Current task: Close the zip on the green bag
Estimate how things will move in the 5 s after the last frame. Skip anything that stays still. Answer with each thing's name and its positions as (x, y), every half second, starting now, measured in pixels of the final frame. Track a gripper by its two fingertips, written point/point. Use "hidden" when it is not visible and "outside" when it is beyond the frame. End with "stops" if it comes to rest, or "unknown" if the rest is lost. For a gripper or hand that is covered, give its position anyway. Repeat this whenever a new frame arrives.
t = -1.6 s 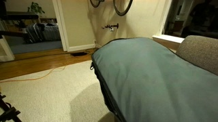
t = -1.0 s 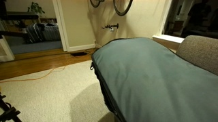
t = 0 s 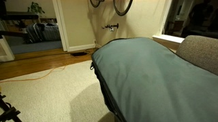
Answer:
gripper: outside/(3, 17) outside/(3, 17) outside/(4, 19) outside/(5, 22) (4, 38)/(7, 26) (14, 46)/(12, 35) (26, 42)/(21, 33) (36, 46)/(29, 37) (41, 49)/(35, 40) (41, 49)/(35, 40) (44, 52)/(37, 43)

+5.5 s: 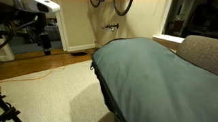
gripper: (49, 54)/(42, 46) (55, 55)/(48, 48) (58, 58)/(53, 50) (62, 57)/(57, 49) (63, 57)/(57, 49) (64, 58)/(58, 50) (67, 59)/(62, 52) (73, 61)/(67, 54) (77, 62)/(72, 55) (81, 65)/(75, 57) (82, 66)/(77, 59)

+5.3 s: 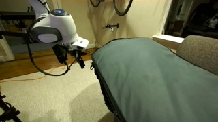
gripper: (83, 68)/(78, 60) (84, 69)/(80, 62) (85, 70)/(81, 62) (88, 69)/(83, 62) (91, 68)/(86, 61) (92, 70)/(87, 62) (92, 70)/(87, 62) (92, 70)/(87, 63) (92, 72)/(88, 64) (92, 70)/(90, 65) (92, 69)/(92, 68)

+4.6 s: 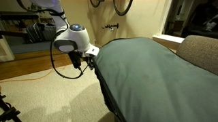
black zipper pull: (92, 66) (93, 66) (93, 66) (94, 67) (94, 67) (94, 67) (95, 68) (95, 70) (94, 73) (93, 75) (93, 76)
gripper: (92, 69)/(90, 66) (92, 69)/(92, 68) (93, 69)/(93, 68) (93, 69)/(93, 68) (93, 69)/(93, 68) (94, 69)/(93, 68) (94, 69)/(94, 69) (93, 69)/(93, 68) (93, 73)/(93, 72) (93, 76)/(93, 75) (93, 76)/(93, 75)

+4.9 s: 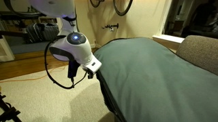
black zipper pull: (93, 75) (93, 78) (93, 80) (94, 83) (94, 86) (95, 92) (96, 98) (96, 98) (96, 98) (98, 99) (101, 99)
gripper: (93, 76)/(93, 75) (93, 78)/(93, 77) (93, 80)/(93, 79) (93, 82)/(93, 81) (94, 85)/(94, 84) (95, 90)/(95, 89) (97, 95)/(97, 94) (97, 95)/(97, 94) (97, 96)/(98, 94) (99, 96)/(99, 95) (103, 95)/(103, 94)

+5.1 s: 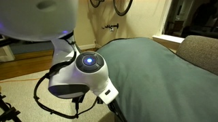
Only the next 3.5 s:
gripper: (103, 95)/(103, 94) (103, 96)/(103, 95) (103, 99)/(104, 95) (101, 108)/(103, 96) (98, 110)/(101, 94) (97, 102)/(98, 87) (97, 97)/(97, 83) (93, 94)/(93, 80)

